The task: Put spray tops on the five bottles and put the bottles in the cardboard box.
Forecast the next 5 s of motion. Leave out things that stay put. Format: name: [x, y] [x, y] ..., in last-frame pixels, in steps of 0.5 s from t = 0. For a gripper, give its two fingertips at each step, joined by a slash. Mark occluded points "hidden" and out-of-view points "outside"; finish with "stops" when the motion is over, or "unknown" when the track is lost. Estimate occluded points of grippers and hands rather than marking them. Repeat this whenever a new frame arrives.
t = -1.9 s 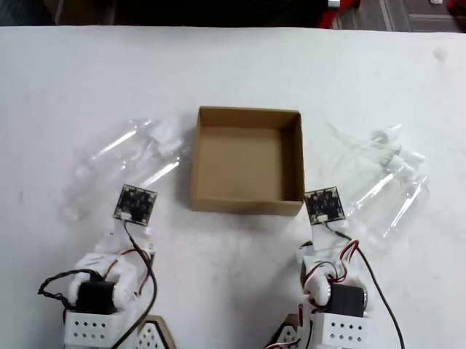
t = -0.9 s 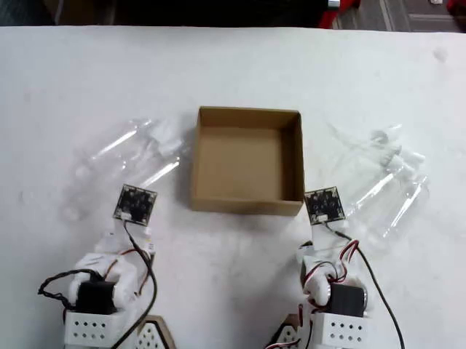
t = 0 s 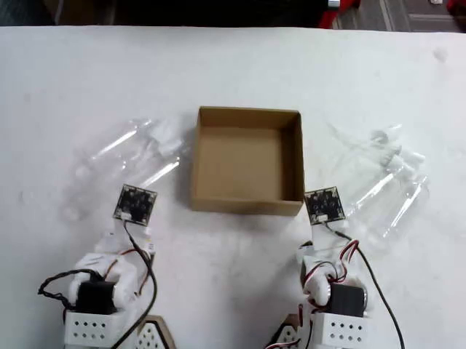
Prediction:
left gripper: [133, 209]/[140, 211] [133, 209]/[140, 211] [133, 209]/[140, 211] [133, 209]/[140, 211] [133, 209]/[140, 211] [133, 209]/[140, 211] [133, 209]/[140, 211] [133, 209]/[140, 211] [133, 209]/[140, 211] [131, 205]/[138, 206] [129, 186]/[135, 188]
right gripper: [317, 212]/[324, 210] [317, 212]/[324, 210] [317, 212]/[324, 210] [317, 212]/[324, 210] [317, 212]/[324, 210] [314, 211]/[321, 209] [293, 197]/[299, 195] [255, 177]/[261, 175] [273, 173]/[279, 171] [294, 169]/[299, 168] [297, 168]/[303, 167]

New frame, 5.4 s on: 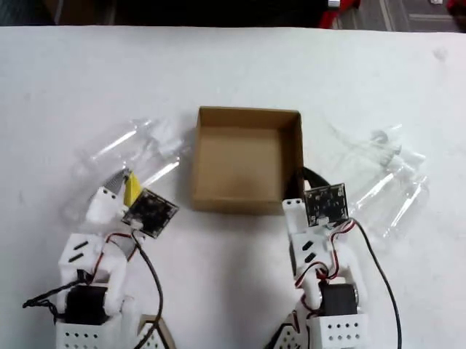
clear plastic bottle: [152, 174] [152, 174] [152, 174] [152, 174] [152, 174] [152, 174] [152, 174] [152, 174] [152, 179] [151, 187] [151, 187]
white spray top: [159, 135] [159, 135] [159, 135] [159, 135] [159, 135] [159, 135] [160, 135] [160, 136] [164, 139] [168, 144] [169, 145]
left gripper: [127, 169]/[132, 172] [129, 151]/[134, 154] [130, 140]/[135, 143] [122, 131]/[143, 140] [123, 128]/[143, 135] [123, 131]/[142, 139] [123, 132]/[143, 142] [123, 131]/[141, 138] [125, 134]/[141, 141] [127, 140]/[145, 152] [127, 141]/[147, 155]

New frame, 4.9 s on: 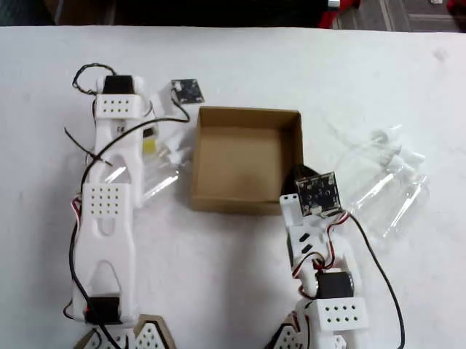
clear plastic bottle: [121, 151] [122, 148] hidden hidden hidden hidden [218, 118] [225, 124] [221, 120] stops
left gripper: [127, 141]/[147, 155] [130, 138]/[146, 148] [142, 119]/[155, 127] [167, 103]/[183, 109] [191, 101]/[209, 106] [202, 90]/[218, 95] [222, 76]/[234, 79] [230, 91]/[240, 93] [224, 87]/[234, 89] [220, 84]/[233, 87] [219, 86]/[245, 92]
right gripper: [296, 166]/[301, 164] [296, 166]/[301, 164] [296, 166]/[301, 164] [296, 165]/[302, 164] [297, 164]/[303, 164] [301, 163]/[307, 162] [307, 161]/[313, 160] stops

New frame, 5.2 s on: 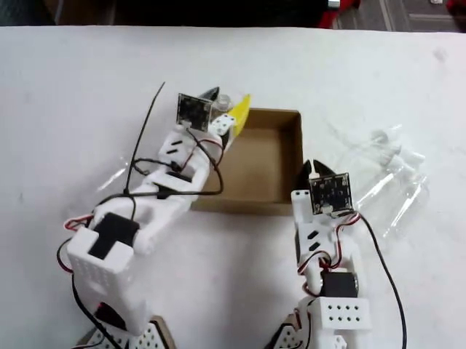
left gripper: [219, 87]/[250, 94] [202, 61]/[236, 67] [133, 104]/[167, 109] [101, 135]/[134, 144] [91, 155]/[123, 168] [112, 160]/[144, 170] [113, 162]/[145, 172] [114, 163]/[146, 174] [114, 158]/[147, 168] stops

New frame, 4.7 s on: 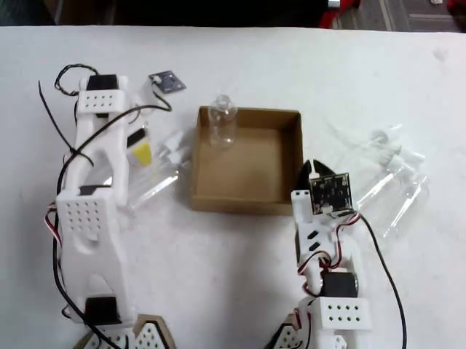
clear plastic bottle: [101, 188] [101, 188] [100, 181] [101, 167] hidden hidden [199, 156] [242, 148] [263, 135] [259, 124] [254, 118]
left gripper: [114, 156]/[147, 166] [114, 160]/[147, 171] [117, 157]/[136, 165] [122, 136]/[137, 143] [134, 98]/[150, 105] [150, 104]/[169, 109] [186, 107]/[206, 117] [238, 109]/[258, 119] [264, 100]/[281, 109] [262, 88]/[277, 96] [256, 82]/[270, 89]
right gripper: [308, 160]/[314, 159] [308, 160]/[314, 159] [308, 160]/[314, 159] [308, 160]/[314, 159] [308, 160]/[314, 159] [308, 160]/[314, 159] [308, 160]/[314, 159] [323, 157]/[328, 157] [330, 154]/[336, 155] stops

